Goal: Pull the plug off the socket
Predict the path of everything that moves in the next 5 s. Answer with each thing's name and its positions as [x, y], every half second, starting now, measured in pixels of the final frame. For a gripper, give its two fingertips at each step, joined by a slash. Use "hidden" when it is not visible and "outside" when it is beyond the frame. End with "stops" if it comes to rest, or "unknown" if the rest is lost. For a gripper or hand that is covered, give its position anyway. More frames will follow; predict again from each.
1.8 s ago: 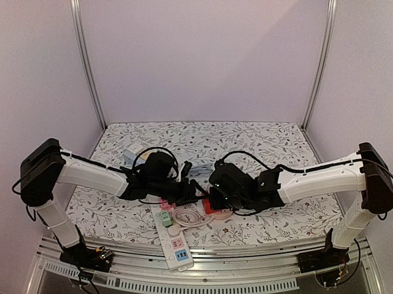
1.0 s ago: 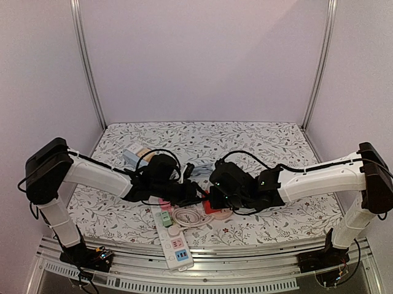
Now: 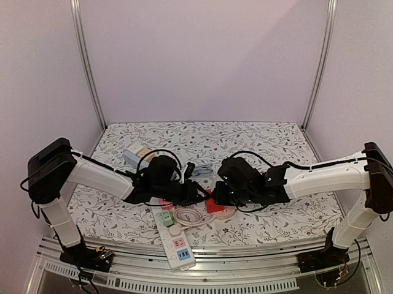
red cube adapter: [214, 202] [214, 202] [217, 202] [218, 202] [219, 202] [220, 201] [221, 201] [222, 201] [222, 201] [223, 201] [227, 202]
round pink socket: [222, 208] [222, 208] [225, 209] [226, 209] [227, 209] [228, 209] [229, 208] [230, 208] [232, 209] [233, 209] [235, 210]
small white plug: [215, 186] [215, 186] [217, 187] [218, 187] [219, 186] [219, 185] [220, 185] [221, 186] [220, 180] [225, 174] hidden
robot's left gripper: [203, 199]/[209, 197] [204, 199]/[210, 197] [206, 200]/[212, 198] [207, 201]/[212, 198] [208, 200]/[213, 197] [208, 199]/[213, 197] [209, 197]/[214, 195] [210, 198]/[215, 196] [209, 195]/[214, 193] [207, 194]/[213, 192] [198, 174]/[212, 171]
robot's right gripper: [213, 195]/[217, 195] [211, 196]/[215, 196] [213, 198]/[217, 198] [214, 199]/[217, 199] [217, 196]/[220, 196] [217, 195]/[220, 195] [217, 195]/[221, 195] [217, 198]/[221, 198] [218, 192]/[222, 192] [220, 185]/[224, 185] [255, 177]/[259, 177]

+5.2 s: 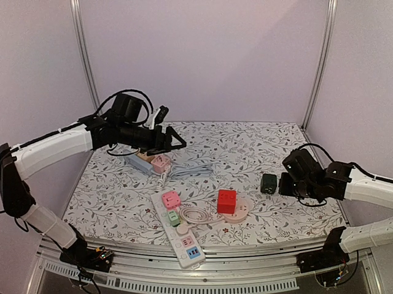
robot's left gripper: [171, 150]/[186, 145] [136, 145]/[151, 142] [133, 150]/[149, 147] [132, 150]/[148, 147] [131, 150]/[147, 148] [131, 150]/[147, 148] [147, 136]/[163, 135] [147, 142]/[164, 142] [146, 141]/[164, 142] [146, 141]/[164, 142] [153, 146]/[169, 147]
robot's right gripper: [281, 184]/[285, 184] [290, 190]/[293, 190] [284, 189]/[287, 190] [281, 186]/[285, 187] [279, 188]/[287, 190] [282, 179]/[296, 184] [267, 175]/[289, 180] [220, 190]/[248, 190] [215, 198]/[241, 197] [216, 200]/[235, 199] [215, 199]/[232, 198]

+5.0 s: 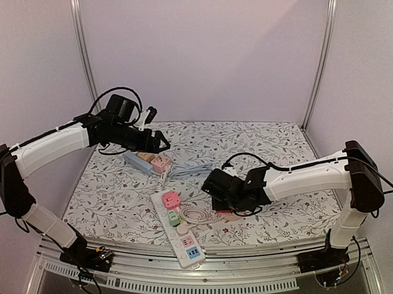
white power strip: [177, 228] [170, 230] [167, 230] [165, 230] [163, 230] [163, 230] [162, 230] [161, 230] stops
red cube adapter: [225, 202] [211, 196] [207, 196] [204, 197] [201, 197] [201, 197] [202, 196] [201, 195] [201, 195] stops
round pink socket: [231, 209] hidden hidden hidden [208, 203] [207, 203] [205, 203] [202, 202] stops
light green plug: [173, 217] [166, 220] [164, 220] [162, 220] [160, 220] [160, 221] [159, 221] stops
bright pink square adapter: [171, 200] [168, 201] [167, 201] [166, 201] [165, 201] stops
robot's left gripper: [153, 146]/[169, 147] [179, 171]/[192, 170] [189, 185]/[200, 181] [193, 189]/[202, 184] [196, 190]/[204, 185] [199, 190]/[203, 188] stops
robot's right gripper: [215, 199]/[232, 198] [204, 197]/[220, 192] [194, 200]/[209, 191] [193, 199]/[208, 190] [193, 200]/[208, 191] [193, 199]/[209, 191] [196, 195]/[211, 190] [198, 192]/[212, 190] [199, 191]/[211, 190] [197, 193]/[211, 191] [192, 197]/[209, 191]

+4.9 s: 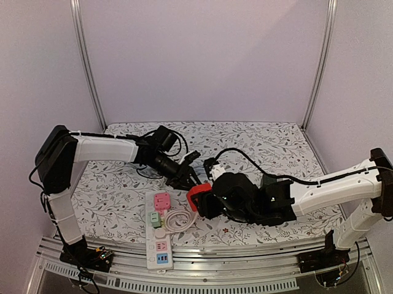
red cube adapter: [199, 197] [198, 198] [201, 196] [203, 195] [208, 187] [238, 169] [253, 182] [260, 185] [263, 184] [262, 183] [258, 176]
round pink socket: [201, 203] [201, 203] [201, 203] [201, 202] [201, 202] [199, 196] [198, 194] [198, 194] [198, 194] [198, 194] [209, 194]
dark green cube adapter: [268, 184] [268, 184] [268, 184] [268, 184] [268, 184] hidden hidden hidden [277, 184] stops
robot's left gripper: [198, 190]/[202, 189] [198, 190]/[202, 188] [199, 190]/[202, 188] [198, 189]/[202, 188] [196, 191]/[200, 189] [192, 186]/[196, 185] stops
robot's right gripper: [193, 196]/[209, 191] [192, 198]/[209, 191] [197, 194]/[213, 190] [198, 192]/[214, 190] [201, 186]/[217, 183] [228, 166]/[245, 166] [252, 177]/[267, 177] [250, 180]/[265, 180] [258, 179]/[272, 180] [255, 179]/[272, 179] [253, 166]/[277, 167]

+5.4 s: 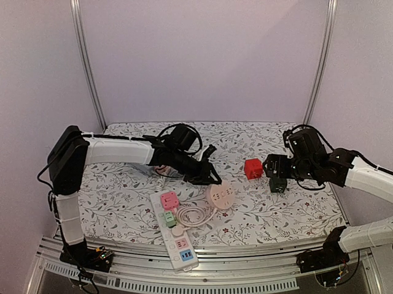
white power strip: [173, 230] [177, 229] [178, 229] [178, 229] [178, 229] [180, 229] [183, 229] [187, 229] [193, 229] stops
round pink socket: [221, 195] [233, 205] [234, 206] [233, 206] hidden hidden hidden [241, 208] hidden hidden hidden
bright pink square adapter: [170, 200] [172, 200] [173, 200] [173, 200] [173, 200] hidden hidden hidden hidden [185, 200] [185, 200]
robot's left gripper: [215, 184]/[220, 183] [234, 192]/[240, 192] [225, 187]/[241, 188] [190, 161]/[210, 162] [145, 182]/[163, 177] [144, 199]/[155, 194] [150, 201]/[159, 196] [152, 204]/[160, 199] [161, 209]/[169, 205] [166, 208]/[173, 205] [169, 210]/[177, 205]
robot's right gripper: [264, 165]/[287, 167] [264, 180]/[285, 182] [257, 189]/[277, 189] [242, 193]/[261, 189] [196, 206]/[214, 199] [173, 216]/[189, 208] [170, 220]/[183, 214] [176, 220]/[182, 217] [191, 222]/[197, 219] stops

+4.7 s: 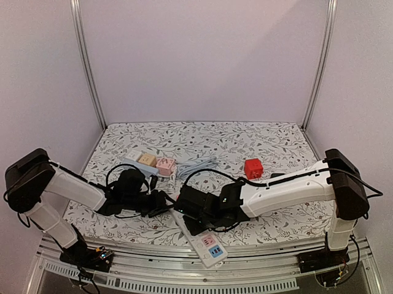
bright pink square adapter: [185, 200] [185, 200] [187, 199] [190, 198] hidden hidden [194, 197] hidden hidden [194, 197] [194, 197]
robot's left gripper: [168, 209]/[176, 204] [170, 211]/[176, 207] [170, 211]/[176, 208] [174, 208]/[180, 205] [176, 208]/[181, 205] [176, 208]/[181, 205] [176, 208]/[181, 205] [176, 208]/[181, 205] [176, 207]/[181, 205] [167, 202]/[181, 200] [135, 151]/[155, 149]
robot's right gripper: [190, 223]/[196, 220] [190, 222]/[196, 219] [191, 221]/[197, 218] [192, 220]/[198, 218] [192, 221]/[199, 217] [193, 220]/[200, 218] [194, 220]/[200, 218] [194, 219]/[201, 217] [184, 219]/[191, 216] [219, 196]/[226, 194] [253, 184]/[259, 184]

